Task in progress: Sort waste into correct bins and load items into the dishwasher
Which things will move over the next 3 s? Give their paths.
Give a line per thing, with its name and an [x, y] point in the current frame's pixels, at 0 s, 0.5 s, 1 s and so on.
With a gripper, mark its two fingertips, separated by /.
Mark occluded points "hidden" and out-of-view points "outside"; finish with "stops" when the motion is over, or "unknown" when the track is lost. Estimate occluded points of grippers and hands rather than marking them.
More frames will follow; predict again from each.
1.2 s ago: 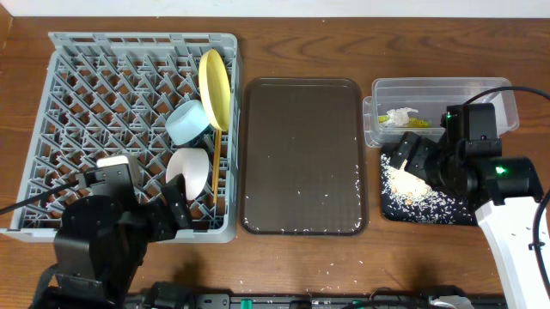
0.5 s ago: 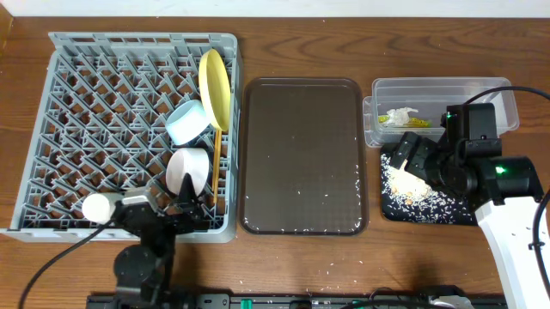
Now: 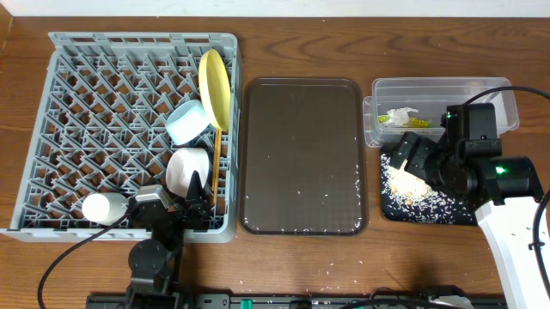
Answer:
robot's right gripper: [394, 151]/[433, 173] [394, 151]/[434, 173] [416, 168]/[460, 177] [408, 173]/[450, 178] stops

